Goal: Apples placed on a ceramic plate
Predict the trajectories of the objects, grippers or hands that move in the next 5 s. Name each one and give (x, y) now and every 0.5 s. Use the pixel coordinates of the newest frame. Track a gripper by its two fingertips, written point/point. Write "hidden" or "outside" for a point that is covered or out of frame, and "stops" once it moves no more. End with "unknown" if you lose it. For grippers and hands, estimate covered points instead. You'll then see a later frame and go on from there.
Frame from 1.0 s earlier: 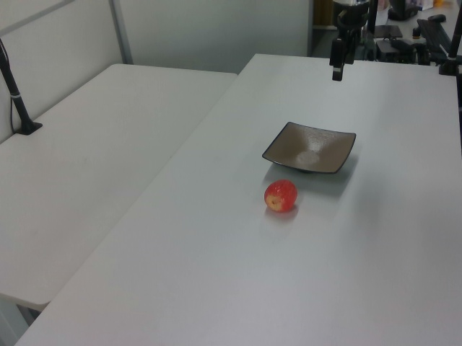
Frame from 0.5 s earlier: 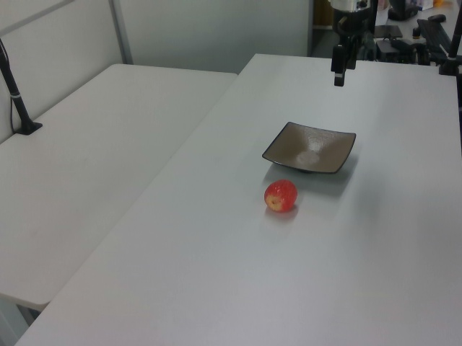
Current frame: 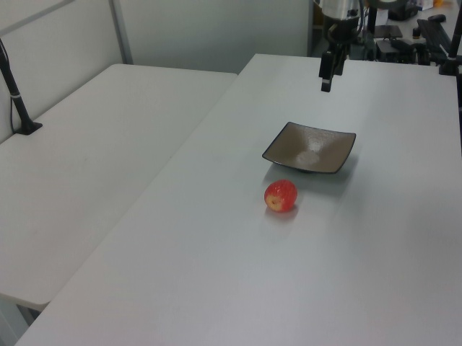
red apple: (281, 196) (281, 196) (281, 196) (281, 196) (281, 196) (277, 194) (274, 192) (268, 160) (281, 135) (301, 137) (309, 144)
gripper: (337, 76)/(326, 91) (306, 105)/(303, 122) (289, 134)/(310, 153) (271, 158)/(295, 178) (269, 170)/(295, 189) (272, 182)/(292, 196) (271, 181)/(289, 194) (263, 143)/(279, 157) (281, 123)/(295, 136) (305, 125)/(319, 138) (305, 122)/(325, 140)

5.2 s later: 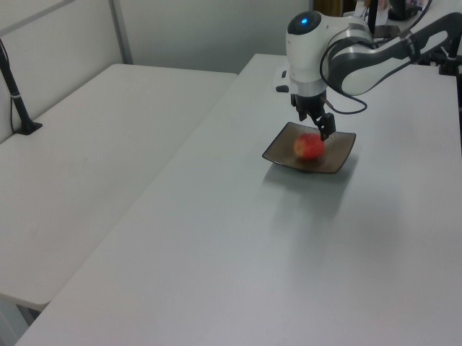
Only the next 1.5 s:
gripper: (304, 120)/(324, 138) (314, 105)/(324, 126) (334, 71)/(326, 89) (341, 81)/(326, 94)

